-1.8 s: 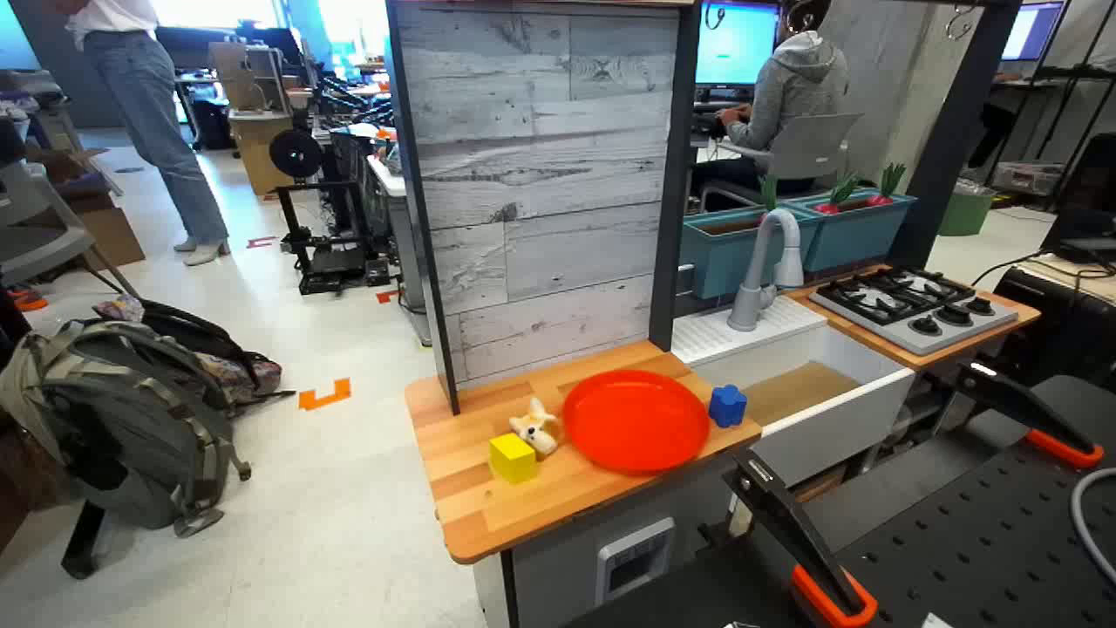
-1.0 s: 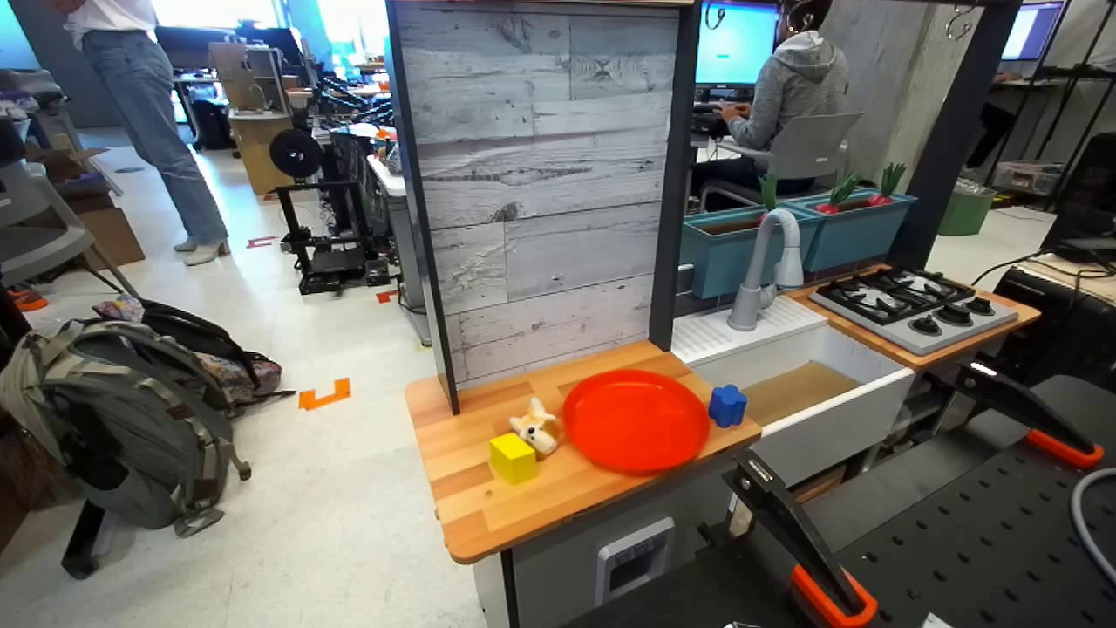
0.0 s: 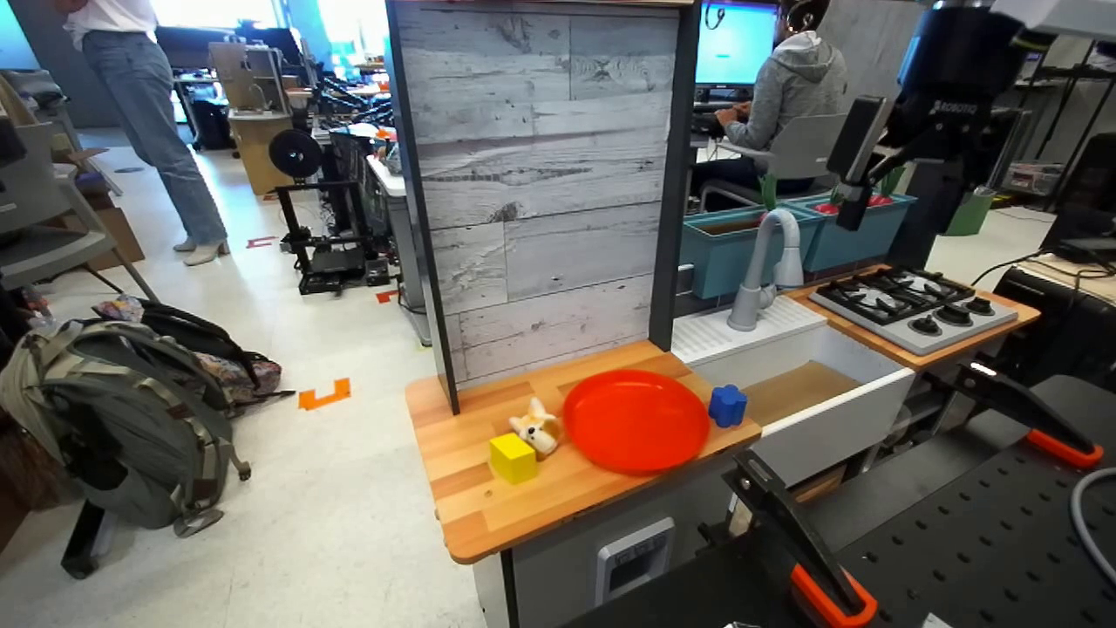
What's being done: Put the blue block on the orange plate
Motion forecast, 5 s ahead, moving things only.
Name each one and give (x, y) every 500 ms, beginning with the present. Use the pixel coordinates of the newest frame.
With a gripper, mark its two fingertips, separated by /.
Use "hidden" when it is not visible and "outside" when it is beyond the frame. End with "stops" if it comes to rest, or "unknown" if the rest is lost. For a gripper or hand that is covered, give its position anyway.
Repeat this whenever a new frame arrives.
gripper: (933, 230)/(853, 230) (933, 232)/(853, 232) (885, 299)/(809, 305) (824, 349)/(756, 356) (784, 382)/(722, 389) (767, 403)/(708, 411) (745, 408)/(716, 412) (743, 404)/(715, 408) (742, 389)/(713, 393) (743, 399)/(714, 402) (729, 399)/(700, 403)

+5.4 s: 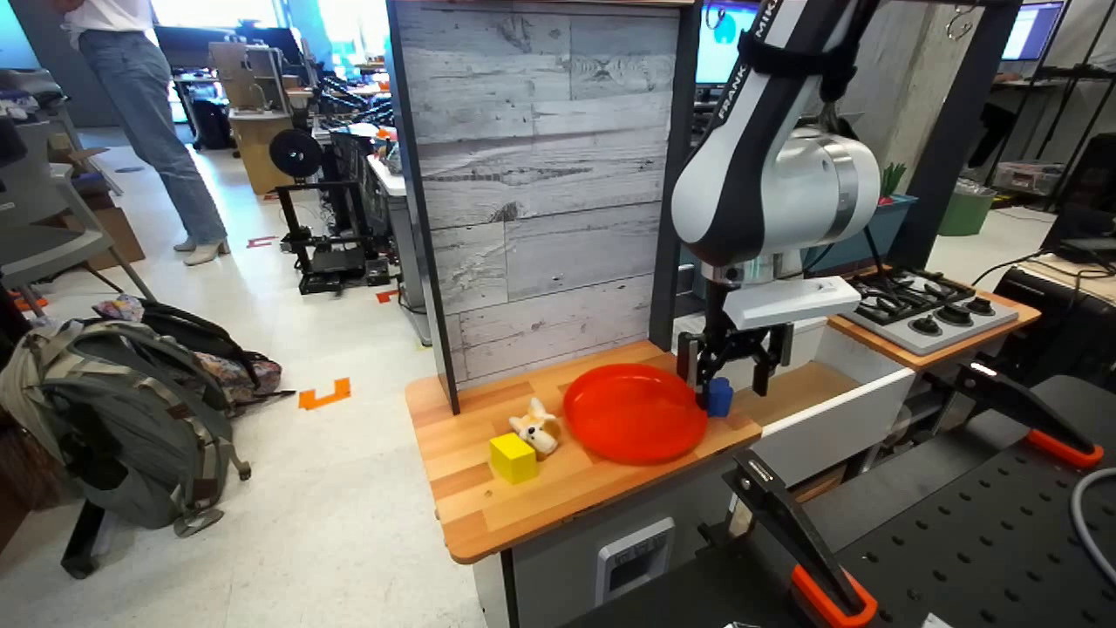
blue block: (717, 396) (717, 398) (717, 398) (718, 396) (718, 396) (718, 396) (718, 395) (718, 394) (713, 390) (697, 384) (666, 385)
gripper: (757, 394)/(706, 407) (808, 368)/(759, 405) (781, 353)/(736, 389) (746, 370)/(701, 397) (750, 372)/(704, 394) (748, 374)/(701, 394) (733, 384)/(708, 395) (732, 383)/(709, 392) (730, 381)/(708, 390) (711, 374)/(686, 383) (675, 380)/(649, 391)

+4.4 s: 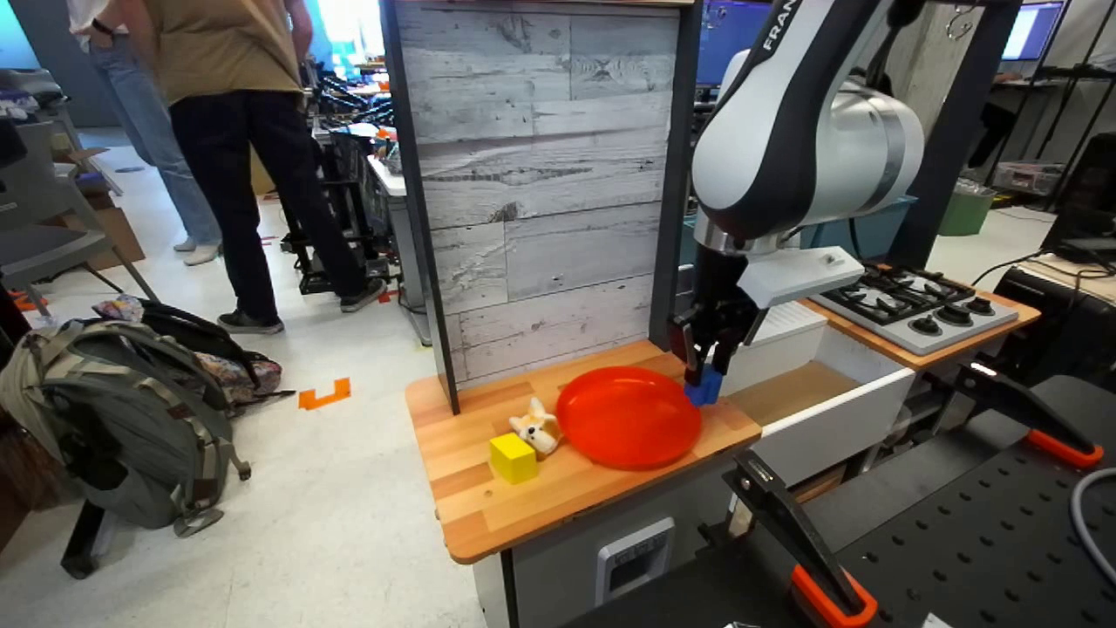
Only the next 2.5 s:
blue block: (703, 384) (672, 385) (642, 386) (637, 391) (633, 395) (630, 399)
gripper: (718, 374)/(694, 383) (681, 380)/(655, 391) (657, 374)/(631, 383) (648, 387)/(622, 396) (653, 384)/(611, 398) (657, 374)/(600, 393)

